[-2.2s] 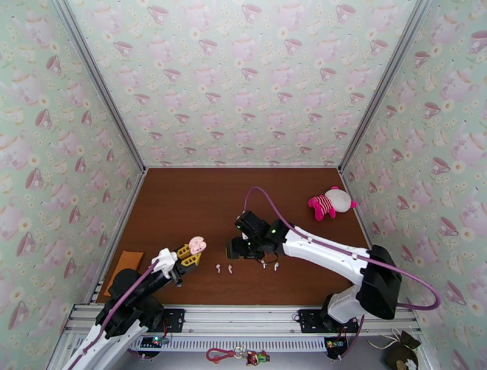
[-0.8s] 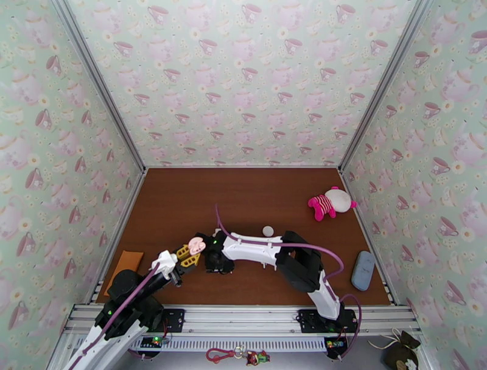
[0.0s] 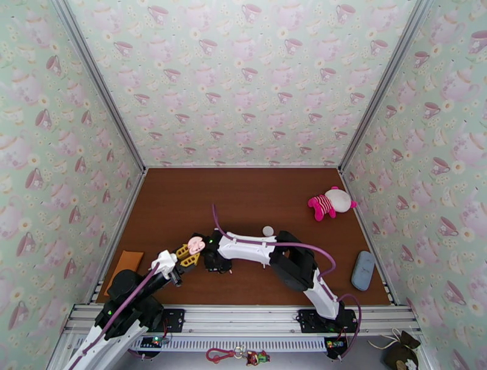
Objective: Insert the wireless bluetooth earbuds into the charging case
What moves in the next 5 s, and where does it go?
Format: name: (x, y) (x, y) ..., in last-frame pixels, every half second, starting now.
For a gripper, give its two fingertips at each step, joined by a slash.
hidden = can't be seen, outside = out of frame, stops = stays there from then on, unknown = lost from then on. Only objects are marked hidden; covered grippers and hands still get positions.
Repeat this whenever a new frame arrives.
pink charging case: (196, 245) (196, 245) (197, 246) (198, 247) (199, 248) (202, 248) (204, 248) (207, 249) (208, 250) stops
left gripper: (191, 244)/(200, 253) (191, 244)/(200, 253) (192, 244)/(201, 253) (193, 245)/(202, 253) (195, 245)/(202, 253) (198, 245)/(205, 253) (201, 246)/(208, 253) (203, 246)/(210, 254) (204, 247)/(210, 255) stops
right gripper: (215, 270)/(220, 268) (215, 270)/(220, 268) (218, 266)/(222, 265) (220, 262)/(225, 260) (223, 257)/(228, 256) (222, 258)/(227, 256) (222, 259)/(225, 256) (219, 260)/(221, 256) (214, 260)/(216, 255) (211, 258)/(213, 254) (211, 257)/(213, 253)

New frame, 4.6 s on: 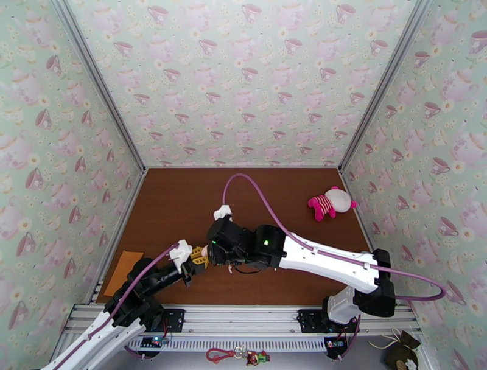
left gripper: (205, 247)/(210, 257) (206, 249)/(211, 259) (206, 250)/(213, 261) (207, 252)/(213, 263) (208, 254)/(214, 266) stops

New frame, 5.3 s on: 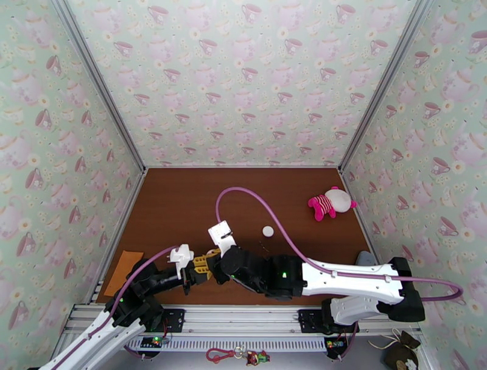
left gripper: (209, 255)/(214, 269) (210, 255)/(214, 269) (210, 255)/(214, 269) (211, 256)/(215, 270) (211, 256)/(214, 270) (210, 256)/(214, 269) (209, 256)/(213, 268) (205, 255)/(211, 267) (201, 254)/(209, 265) stops
right gripper: (208, 262)/(210, 257) (208, 262)/(210, 257) (208, 263)/(210, 258) (208, 263)/(210, 259) (208, 264)/(210, 259) (202, 266)/(213, 255) (197, 266)/(218, 251) (206, 268)/(225, 256) (215, 269)/(233, 262) (222, 271)/(238, 267) (221, 275)/(237, 270)

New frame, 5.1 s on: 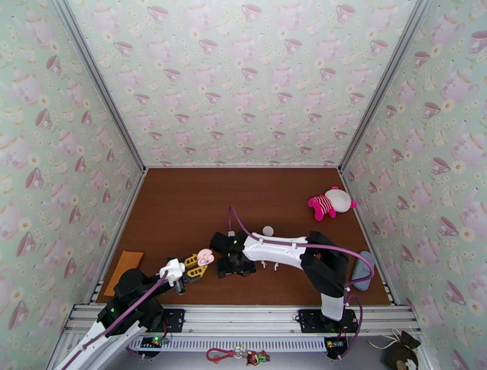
pink earbud: hidden hidden hidden hidden (232, 269) (232, 269) (233, 268) (236, 265) stops
right gripper: (221, 276)/(237, 271) (221, 276)/(235, 271) (223, 274)/(235, 270) (226, 272)/(235, 269) (227, 271)/(234, 269) (228, 270)/(234, 268) (228, 270)/(235, 267) (230, 266)/(238, 264) (231, 264)/(240, 262) stops

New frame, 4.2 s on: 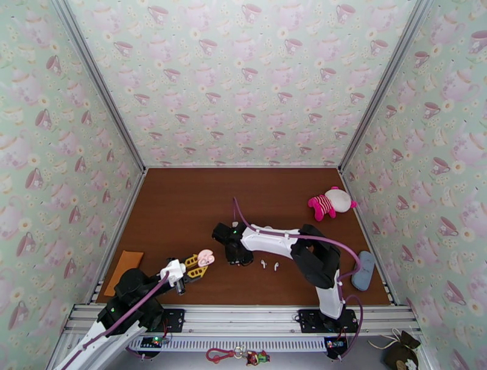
pink charging case: (205, 257) (205, 257) (205, 257) (205, 257) (206, 256) (207, 249) (206, 244) stops
pink earbud: (207, 260) (207, 260) (207, 260) (207, 260) (208, 258) (208, 251) (208, 246) stops
pink earbud: (238, 263) (238, 262) (239, 262) (239, 256) hidden hidden hidden hidden hidden (209, 237) (208, 238)
left gripper: (199, 254)/(208, 266) (199, 254)/(208, 266) (199, 254)/(208, 266) (199, 254)/(208, 266) (200, 253)/(209, 264) (201, 246)/(209, 257) (201, 242)/(209, 253) stops
right gripper: (232, 263)/(240, 262) (233, 263)/(241, 261) (235, 262)/(241, 261) (236, 257)/(241, 255) (234, 245)/(237, 241) (224, 241)/(226, 236) (214, 241)/(215, 237) (210, 239)/(212, 234) stops

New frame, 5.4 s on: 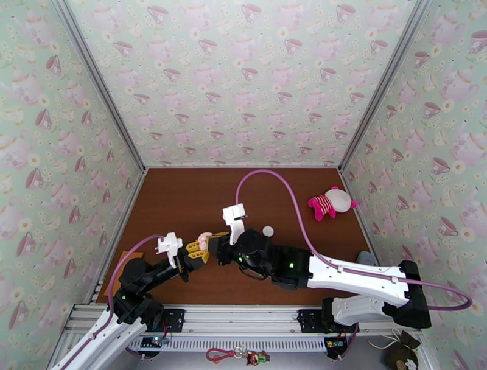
pink charging case: (205, 241) (205, 241) (206, 241) (206, 241) (206, 241) (206, 242) (215, 249) (224, 254) (229, 255) stops
pink earbud: (206, 244) (206, 244) (207, 244) (207, 244) (207, 243) (208, 244) (216, 251) (225, 257) (230, 258) hidden hidden
pink earbud: (208, 238) (207, 238) (207, 238) (207, 238) (206, 238) (206, 239) (215, 246) (225, 251) (230, 253) hidden hidden
left gripper: (201, 240)/(210, 251) (201, 240)/(210, 251) (201, 240)/(210, 251) (201, 240)/(210, 251) (201, 240)/(210, 251) (202, 240)/(210, 251) (210, 246)/(217, 259) (219, 250)/(226, 264) (225, 251)/(231, 265) stops
right gripper: (208, 241)/(209, 236) (208, 241)/(209, 237) (207, 242)/(209, 237) (207, 243)/(210, 236) (208, 242)/(219, 233) (219, 235)/(243, 223) (243, 228)/(264, 218) (249, 231)/(265, 223) (234, 243)/(245, 234) (225, 249)/(234, 241) (229, 255)/(235, 243)

